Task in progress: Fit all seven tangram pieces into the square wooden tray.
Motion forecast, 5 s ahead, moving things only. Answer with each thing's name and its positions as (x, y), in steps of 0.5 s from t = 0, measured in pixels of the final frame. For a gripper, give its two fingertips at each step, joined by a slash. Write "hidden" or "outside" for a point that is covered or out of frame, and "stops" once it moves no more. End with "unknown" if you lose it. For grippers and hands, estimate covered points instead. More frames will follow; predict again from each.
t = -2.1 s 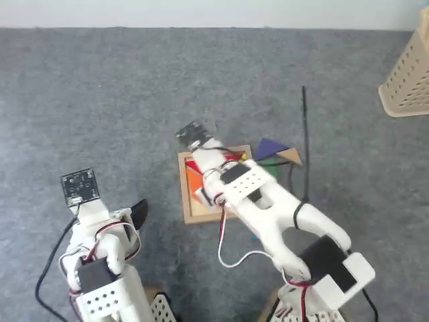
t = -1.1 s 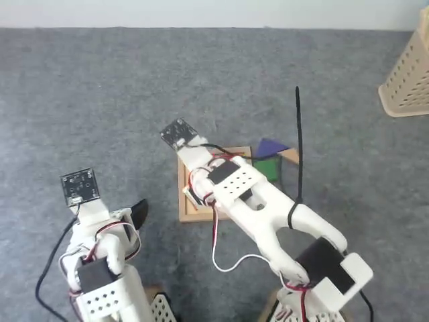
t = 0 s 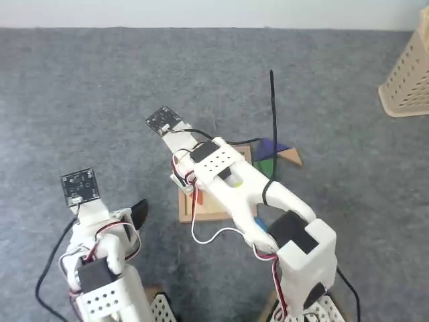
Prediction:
orange parallelogram: (194, 184) (194, 183) (199, 181) (197, 179) (194, 176) (194, 176) (194, 176) (194, 176) (192, 175) (189, 174) (189, 172)
right gripper: (190, 184)/(196, 180) (189, 182)/(194, 178) (197, 178)/(202, 173) (197, 181)/(203, 176) (198, 183)/(203, 179) (189, 188)/(195, 184) (197, 188)/(202, 183) (201, 191)/(207, 186) (202, 186)/(207, 181) (202, 178)/(207, 174) (197, 178)/(202, 173)

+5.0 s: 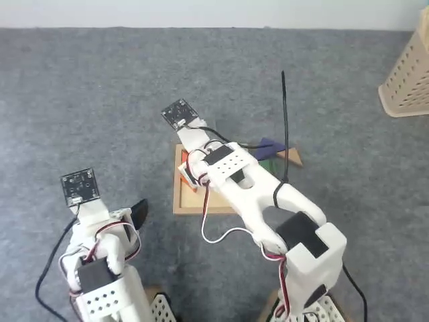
small tan triangle: (291, 156) (291, 156) hidden hidden hidden hidden hidden hidden (275, 161) (216, 177) (213, 179)
right gripper: (197, 178)/(202, 173) (196, 176)/(202, 172) (228, 176)/(235, 169) (259, 175)/(268, 166) (284, 172)/(296, 161) (286, 165)/(297, 153) (285, 162)/(294, 151) (284, 161)/(293, 152) (269, 163)/(281, 156) (210, 180)/(222, 174) (208, 180)/(220, 175)

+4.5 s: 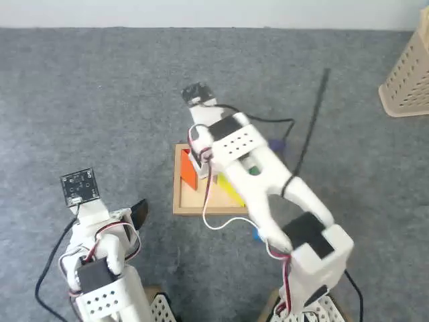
small tan triangle: (216, 177) (213, 179) (211, 180) (209, 182) (206, 183) (204, 182) hidden hidden hidden (202, 176) (202, 176)
right gripper: (210, 180)/(222, 174) (208, 180)/(220, 175) (206, 180)/(218, 176) (206, 182)/(217, 177) (213, 187)/(223, 182) (210, 186)/(219, 180) (206, 186)/(214, 180) (204, 183)/(212, 178) (230, 180)/(240, 175) (267, 177)/(280, 172) (262, 176)/(279, 169)

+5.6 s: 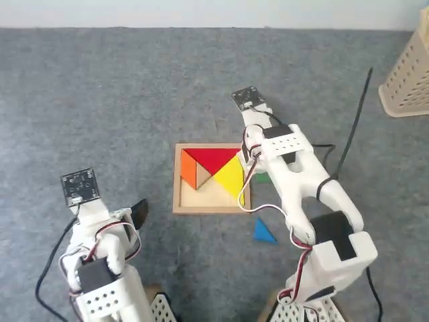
green square: (266, 171) hidden hidden hidden hidden hidden hidden (211, 192) stops
right gripper: (255, 174)/(278, 166) (241, 183)/(262, 172) (227, 191)/(246, 179) (215, 197)/(232, 184) (208, 198)/(225, 184) (202, 199)/(219, 184) (204, 201)/(220, 187) (208, 205)/(223, 192) (219, 199)/(234, 187) (251, 183)/(267, 175) (267, 194)/(283, 189)

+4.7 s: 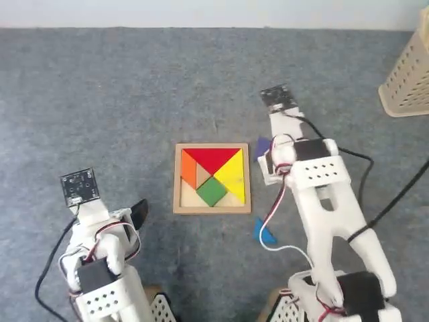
small blue triangle: (263, 232) (263, 232) (263, 232) (263, 230) (266, 228) (267, 227) (268, 227) (269, 227) (270, 226) (269, 222) (244, 203)
right gripper: (269, 175)/(286, 170) (266, 207)/(282, 201) (253, 230)/(267, 218) (253, 228)/(267, 217) (257, 226)/(271, 217) (259, 224)/(275, 216) (260, 223)/(276, 218) (260, 222)/(278, 219) (262, 223)/(276, 221) (261, 219)/(275, 216) (237, 201)/(250, 199)

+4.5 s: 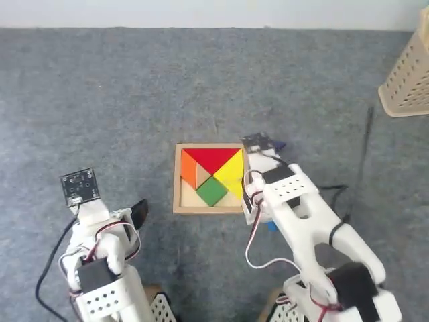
small blue triangle: (269, 222) (244, 203) (219, 184) hidden (204, 170) (204, 170) (204, 174) hidden (212, 179) (214, 179) (211, 186)
right gripper: (261, 219)/(275, 216) (237, 201)/(250, 199) (212, 182)/(225, 181) (194, 173)/(212, 171) (221, 161)/(241, 152) (210, 176)/(208, 150) (207, 181)/(202, 162) (214, 182)/(204, 161) (226, 191)/(216, 171) (227, 200)/(220, 188) (214, 209)/(207, 197)

